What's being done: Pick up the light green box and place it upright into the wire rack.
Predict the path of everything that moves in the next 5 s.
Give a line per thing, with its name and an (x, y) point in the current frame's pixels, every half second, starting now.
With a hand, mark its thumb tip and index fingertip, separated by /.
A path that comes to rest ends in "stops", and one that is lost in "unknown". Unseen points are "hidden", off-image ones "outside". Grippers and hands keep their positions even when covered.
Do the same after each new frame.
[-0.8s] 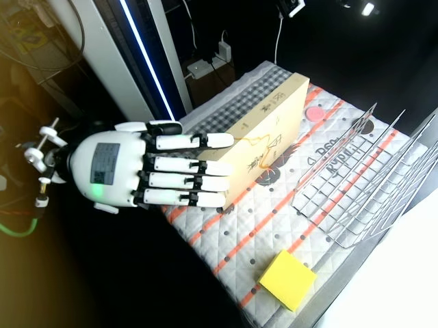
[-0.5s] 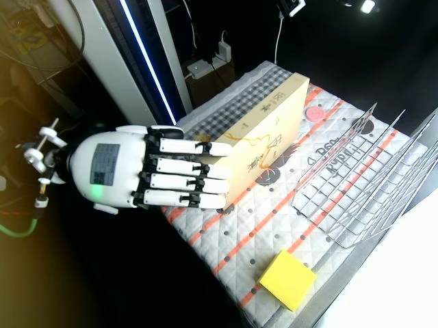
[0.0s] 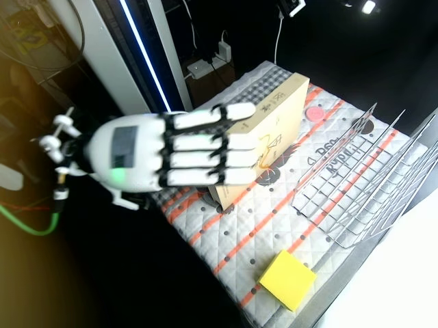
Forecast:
pale flat cardboard box: (256, 139) (256, 139) (253, 138) (252, 136) (256, 129) (271, 102) (296, 99) (322, 103) (337, 115) (343, 124) (346, 129)
white five-fingered robot hand: (192, 126)/(255, 109) (211, 140)/(287, 124) (215, 144)/(269, 142) (219, 146)/(255, 156) (218, 137)/(260, 149) (220, 101)/(266, 110) (245, 101)/(297, 111) (276, 110)/(329, 119) (296, 131)/(341, 140) (303, 141)/(345, 151) (308, 143)/(353, 151)

